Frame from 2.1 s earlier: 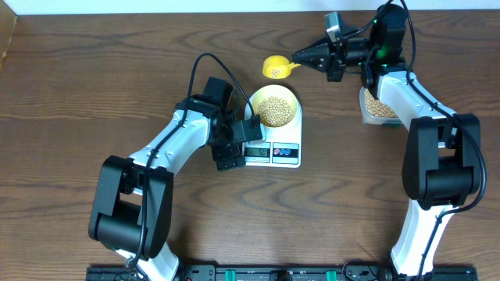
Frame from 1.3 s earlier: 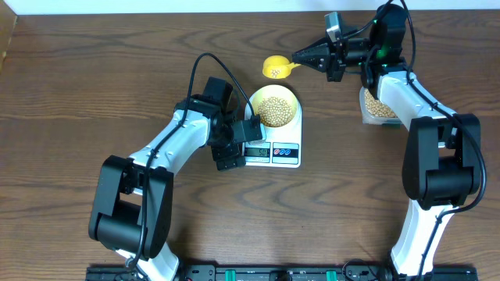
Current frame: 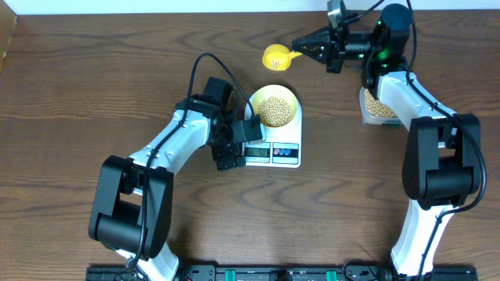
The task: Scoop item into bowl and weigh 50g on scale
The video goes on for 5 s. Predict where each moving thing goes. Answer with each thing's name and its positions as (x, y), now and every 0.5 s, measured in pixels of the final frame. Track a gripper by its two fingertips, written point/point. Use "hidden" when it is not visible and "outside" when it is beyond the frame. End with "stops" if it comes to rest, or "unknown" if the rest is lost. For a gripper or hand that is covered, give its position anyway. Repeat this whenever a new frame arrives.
yellow scoop: (280, 57) (280, 58) (295, 59) (337, 58) (353, 60) (368, 63) (382, 74) (394, 93) (396, 96) stops
robot's right gripper: (293, 44)/(293, 44) (294, 41)/(294, 41) (310, 37)/(310, 37) (356, 41)/(356, 41) (386, 45)/(386, 45) (388, 49)/(388, 49) (404, 47)/(404, 48) (409, 76)/(410, 77) (391, 77)/(394, 78) (395, 75)/(395, 75) (383, 78)/(411, 83)

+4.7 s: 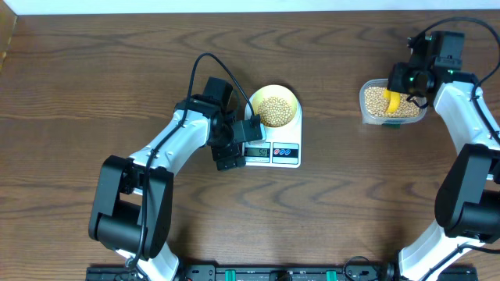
robot's right gripper: (393, 78)/(394, 78) (382, 73)/(418, 79) (394, 41)/(431, 47) (364, 27)/(400, 29) (338, 41)/(373, 41) (376, 65)/(415, 67) (404, 67)/(444, 71) (396, 66)/(435, 70) stops

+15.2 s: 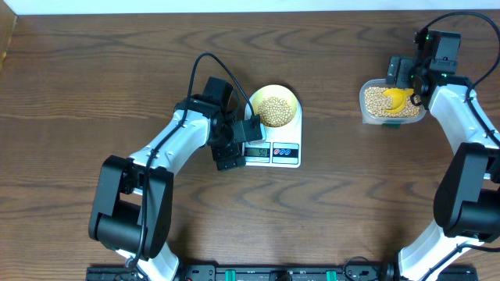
robot's left gripper: (236, 132)/(241, 165) (236, 132)/(241, 165) (236, 132)/(241, 165) (236, 132)/(241, 165) (236, 132)/(241, 165) (236, 132)/(241, 165) (236, 132)/(241, 165) (236, 132)/(241, 165) (225, 124)/(232, 160) (214, 123)/(230, 162) (219, 139)/(234, 173)

